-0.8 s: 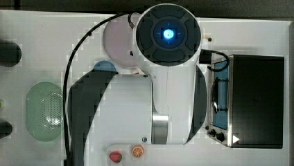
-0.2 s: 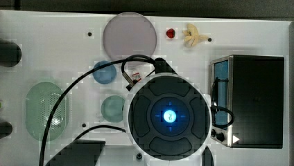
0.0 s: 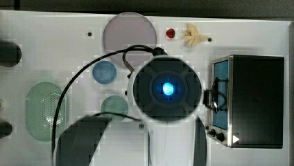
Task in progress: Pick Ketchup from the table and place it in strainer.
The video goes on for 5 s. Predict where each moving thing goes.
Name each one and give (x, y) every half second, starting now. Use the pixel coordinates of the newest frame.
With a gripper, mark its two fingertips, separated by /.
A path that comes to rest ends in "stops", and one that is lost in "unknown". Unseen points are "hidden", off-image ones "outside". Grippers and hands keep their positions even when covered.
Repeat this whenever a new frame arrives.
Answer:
red ketchup bottle: hidden hidden hidden hidden (139, 95) (140, 94) (140, 94) (133, 93) (126, 91) (95, 102) (61, 110)
gripper: (162, 108)/(140, 84) (161, 95)/(137, 86) (155, 94)/(132, 96) (154, 95)/(133, 98) (152, 96)/(133, 99) (150, 98)/(134, 100) (148, 99)/(135, 101) (152, 105)/(137, 107) (142, 95)/(124, 98) (98, 112)/(81, 114) (60, 114)/(43, 115)

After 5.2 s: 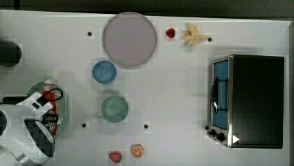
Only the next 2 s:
gripper: (53, 118)/(35, 118) (50, 123)/(33, 122) (57, 120)/(35, 119) (70, 102)/(46, 97) (117, 89)/(94, 74)

